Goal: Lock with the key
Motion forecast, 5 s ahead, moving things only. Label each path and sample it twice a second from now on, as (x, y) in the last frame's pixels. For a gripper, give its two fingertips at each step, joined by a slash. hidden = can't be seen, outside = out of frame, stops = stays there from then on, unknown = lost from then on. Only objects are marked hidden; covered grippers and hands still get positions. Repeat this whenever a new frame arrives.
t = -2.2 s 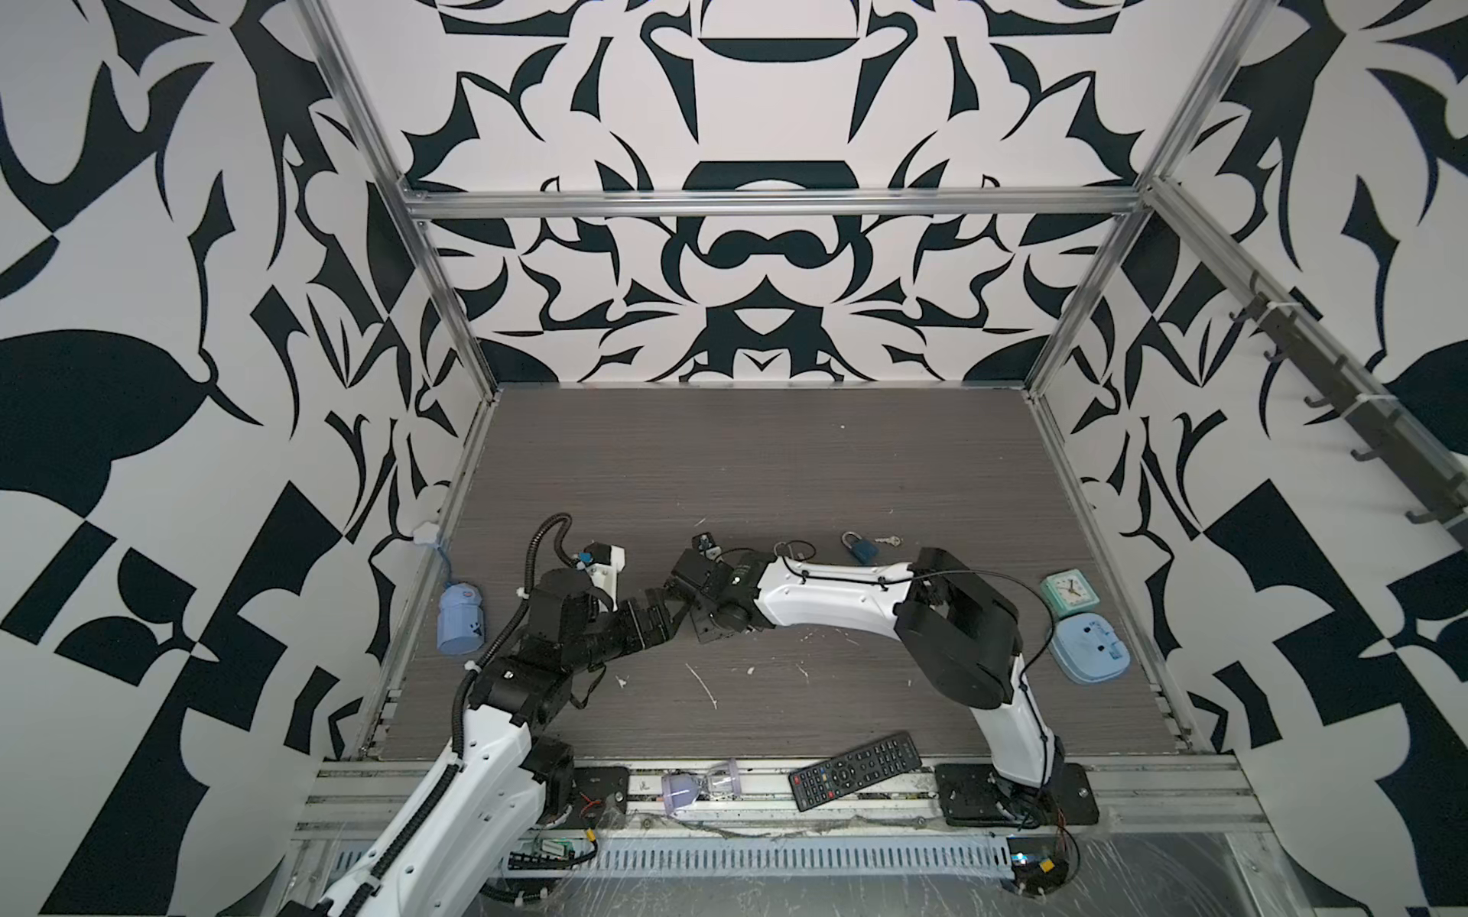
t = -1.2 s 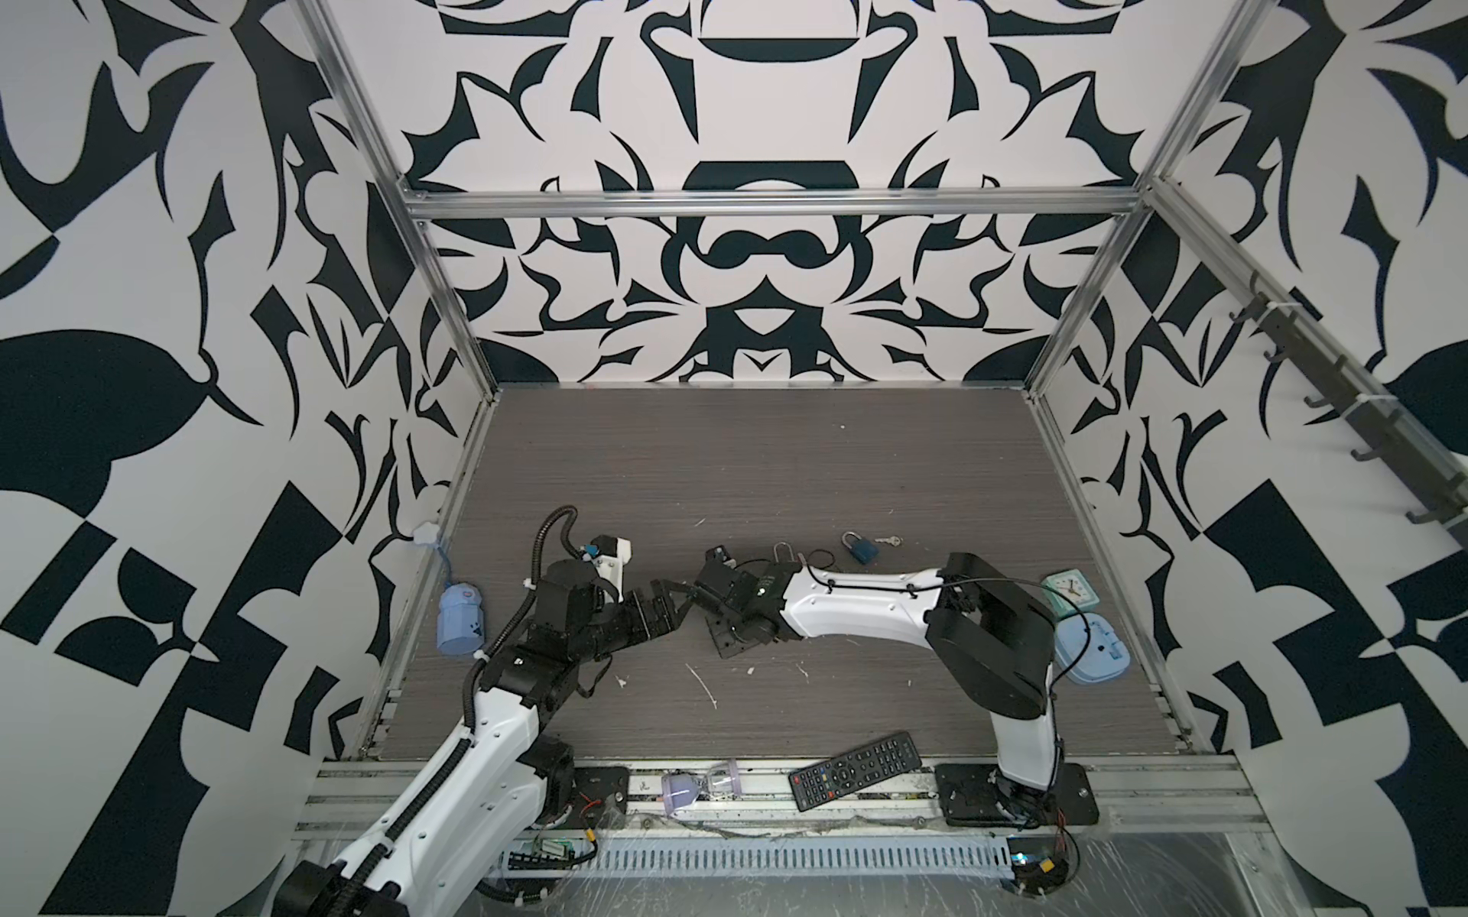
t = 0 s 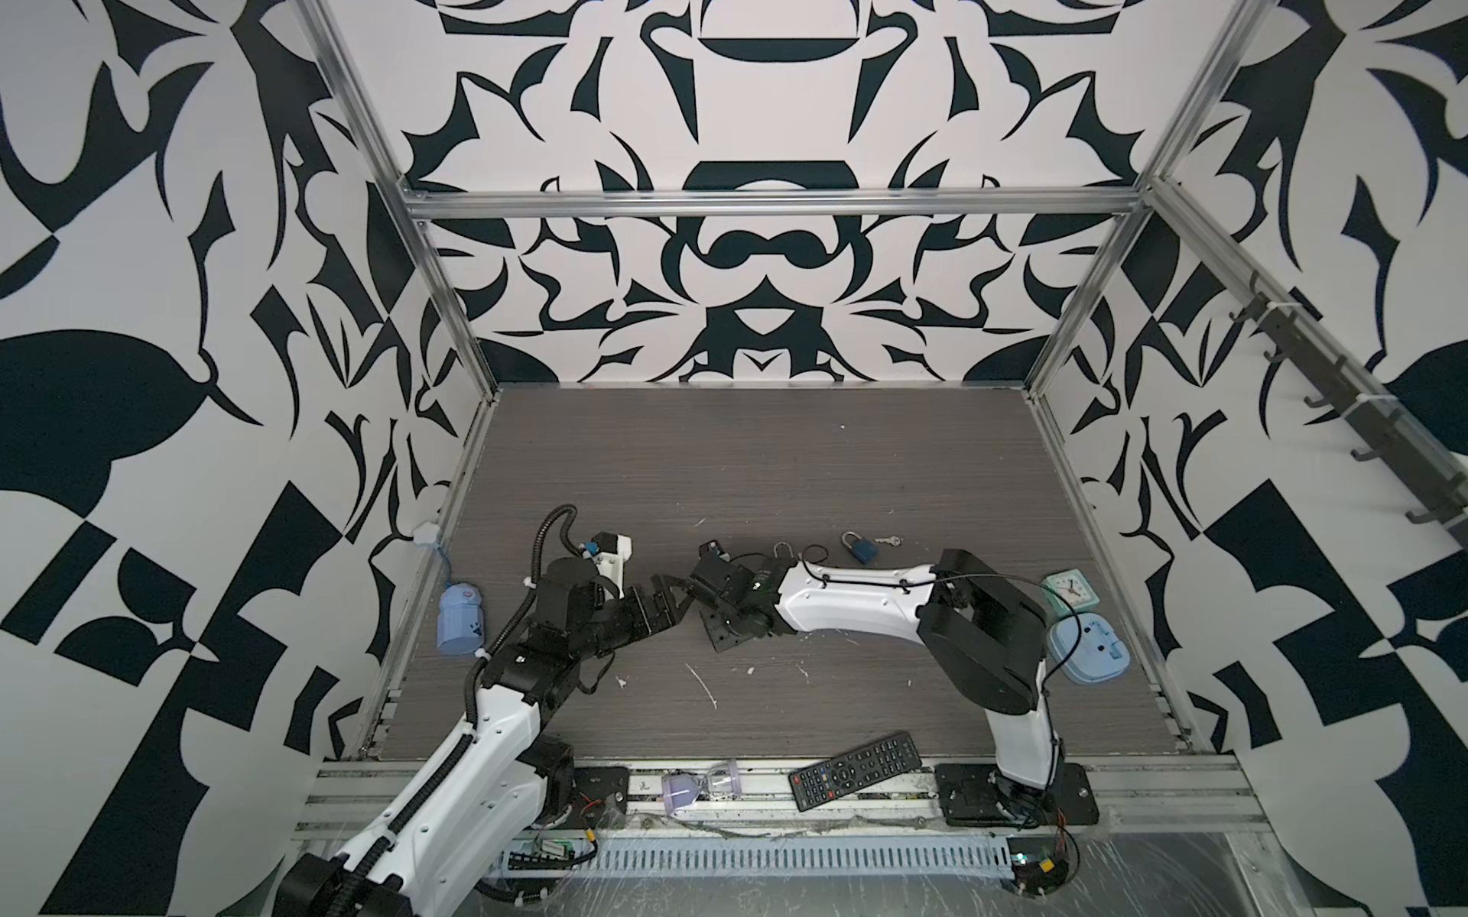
robot's left gripper: (659, 605)/(697, 587) (659, 604)/(697, 587) (659, 604)/(697, 587) (659, 606)/(697, 588) (663, 611)/(701, 593) (691, 604)/(718, 591) (721, 607)/(739, 599) (745, 616)/(754, 612) (754, 609)/(758, 607) (728, 572)/(732, 570) (722, 560)/(727, 558)
robot's right gripper: (716, 628)/(741, 615) (719, 626)/(739, 616) (720, 624)/(740, 615) (721, 624)/(740, 615) (740, 624)/(759, 614) (754, 622)/(772, 608) (746, 624)/(762, 608) (741, 627)/(756, 610) (739, 625)/(761, 602) (746, 563)/(774, 554) (763, 541)/(779, 546)

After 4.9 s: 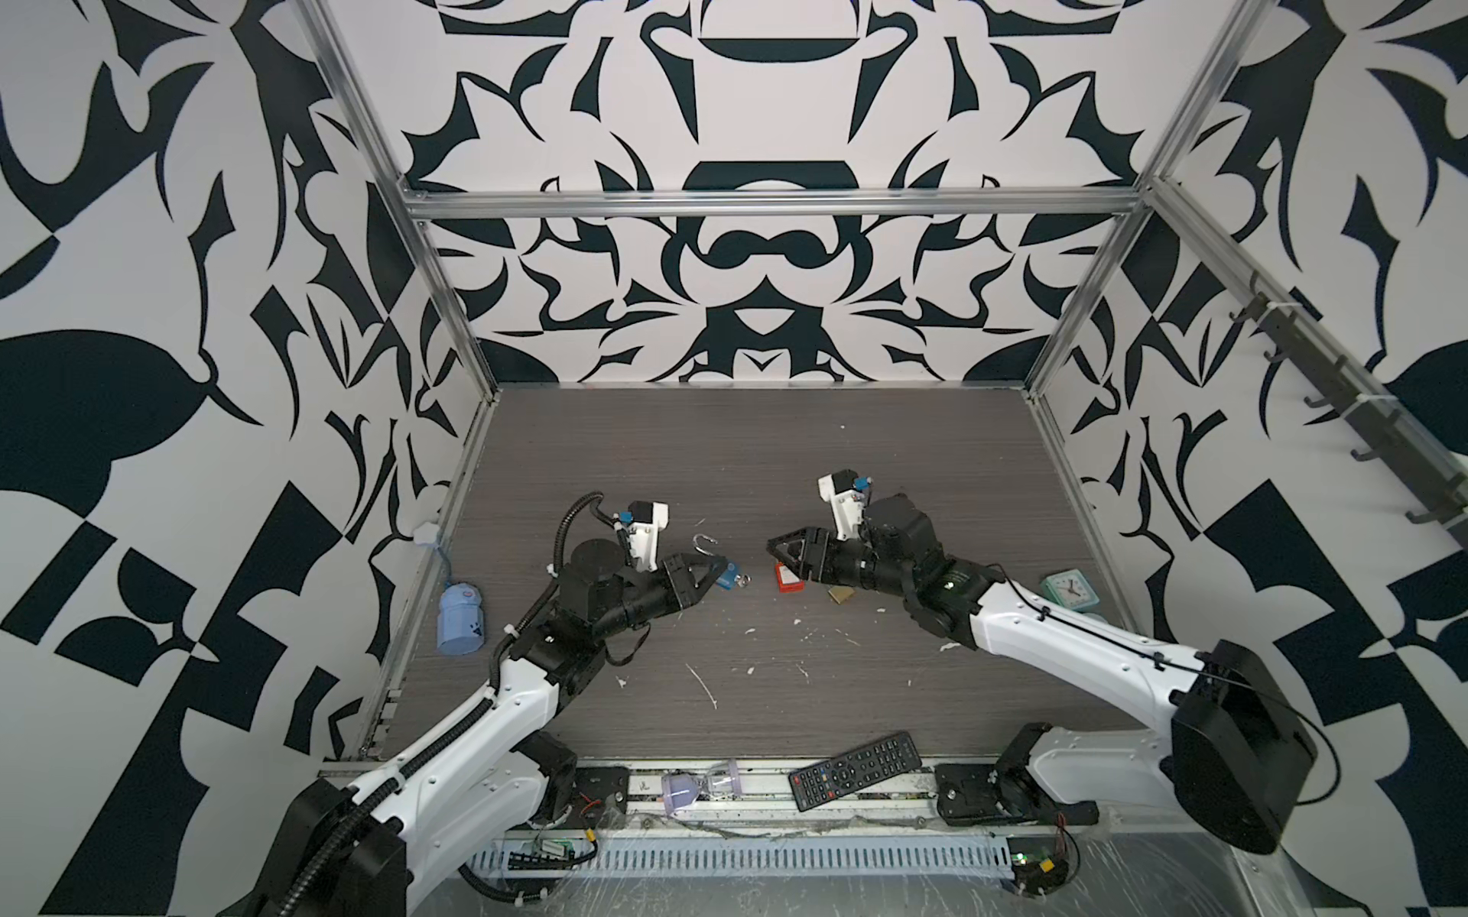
blue padlock: (720, 566) (721, 567) (726, 552) (724, 547) (720, 546) (754, 543) (776, 552) (780, 552) (782, 552) (783, 563) (780, 566)
small silver key: (743, 580) (746, 578) (749, 563) hidden hidden (778, 552) hidden hidden hidden hidden hidden
robot's left gripper: (721, 564)/(726, 562) (723, 562)/(726, 559) (727, 544)/(728, 541) (730, 542)/(731, 538) (730, 546)/(735, 535) (704, 542)/(723, 531) (705, 529)/(733, 528) (727, 520)/(752, 522) (740, 524)/(759, 525) (746, 541)/(761, 544) (763, 538)/(778, 545)
robot's right gripper: (768, 546)/(788, 549) (755, 538)/(764, 545) (747, 538)/(755, 546) (734, 545)/(737, 549) (732, 544)/(734, 547) (767, 545)/(768, 549) (791, 554)/(793, 557) (797, 555)/(799, 559) (799, 550)/(800, 555) (799, 561)/(800, 566) (792, 565)/(793, 570)

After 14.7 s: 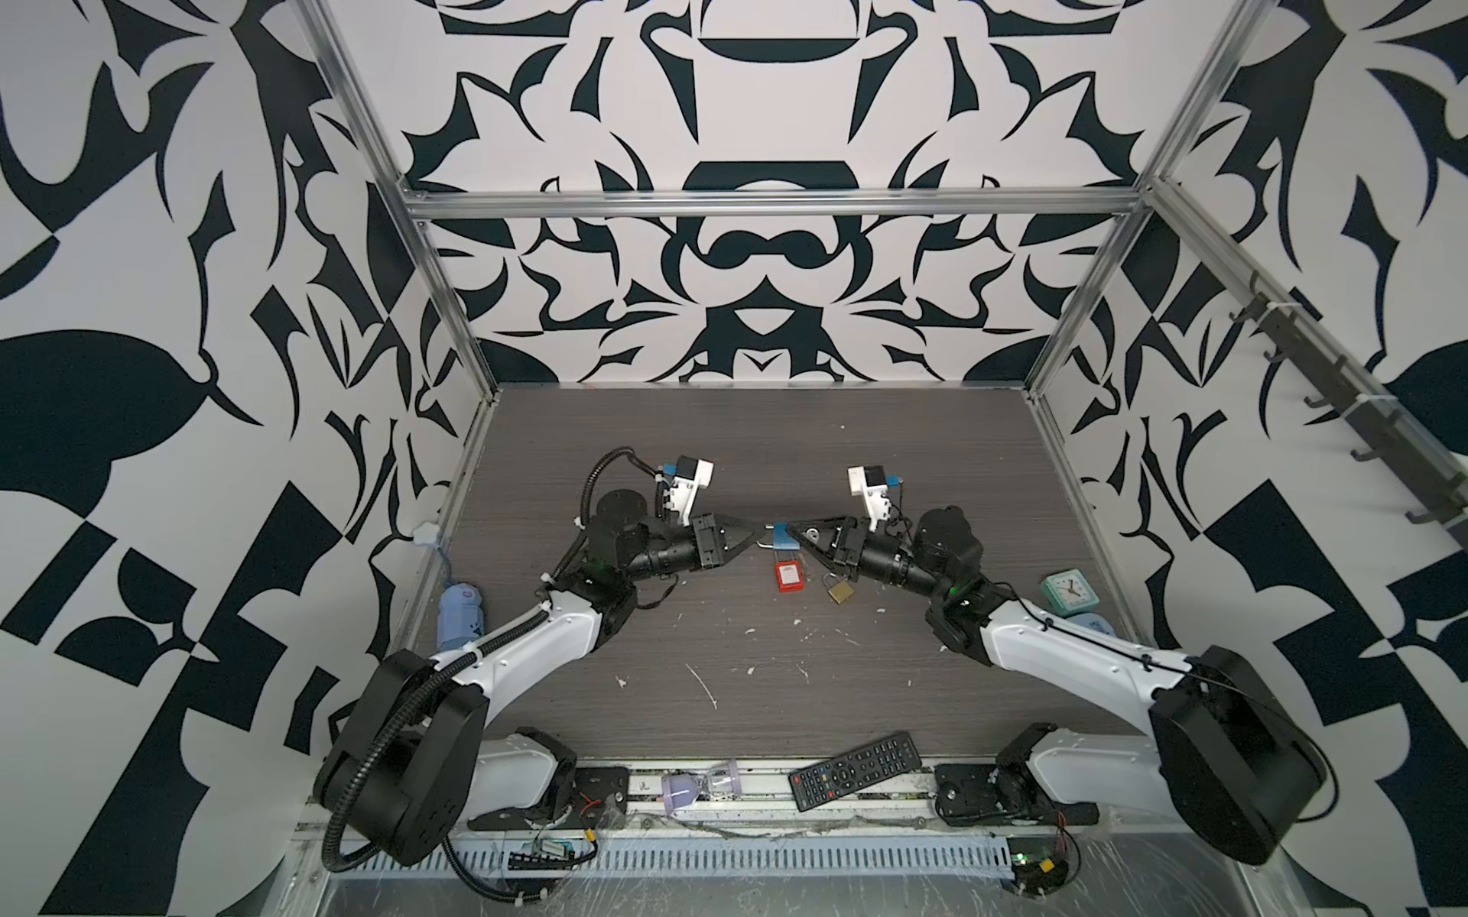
robot's right gripper: (786, 529)/(787, 532) (787, 540)/(788, 543) (793, 542)/(794, 545) (793, 541)/(794, 544) (791, 539)/(791, 542) (789, 538)/(790, 541) (821, 533)/(826, 541) (812, 542)/(816, 548) (805, 539)/(806, 541) (807, 535)/(808, 535) (818, 535)/(818, 535)

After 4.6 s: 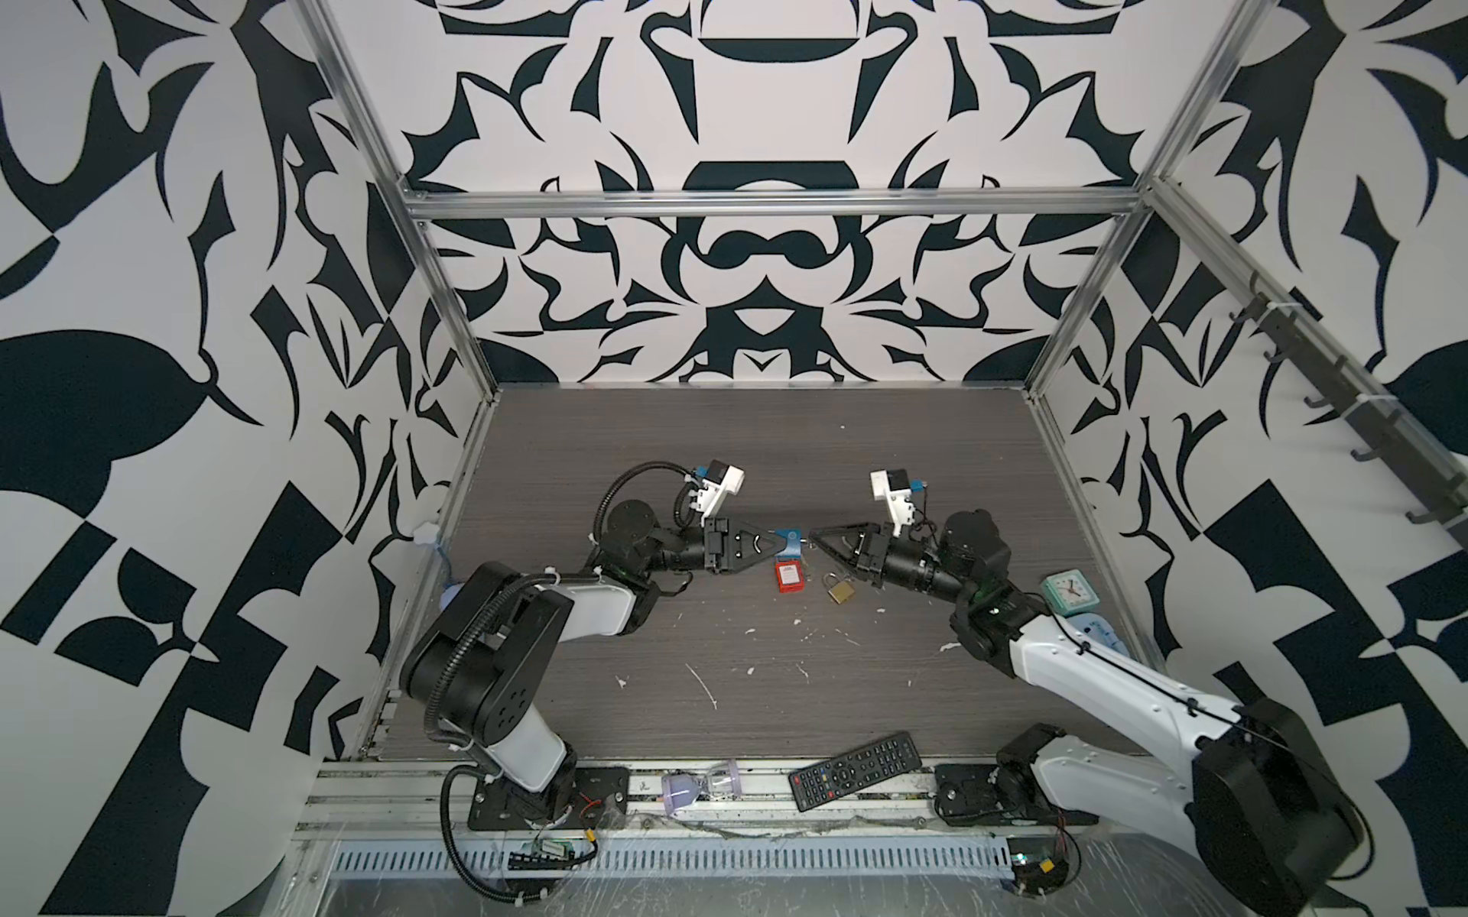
blue padlock: (787, 546) (786, 550) (785, 555) (772, 576) (751, 608) (747, 603) stops
robot's left gripper: (785, 544)/(785, 543) (786, 546)/(786, 544) (780, 549)/(780, 547) (777, 566)/(778, 561) (752, 610)/(757, 609) (746, 598)/(754, 598) (742, 604)/(749, 604) (736, 613)/(744, 614) (710, 584)/(756, 591) (694, 552)/(744, 559) (689, 551)/(739, 556)
robot's right gripper: (810, 535)/(810, 535) (818, 537)/(819, 537) (838, 529)/(838, 529) (836, 518)/(836, 518) (843, 539)/(843, 539) (839, 549)/(839, 550) (819, 575)/(819, 576) (800, 589)/(800, 590) (784, 614)/(785, 615) (771, 594)/(772, 594) (757, 599)/(767, 604)

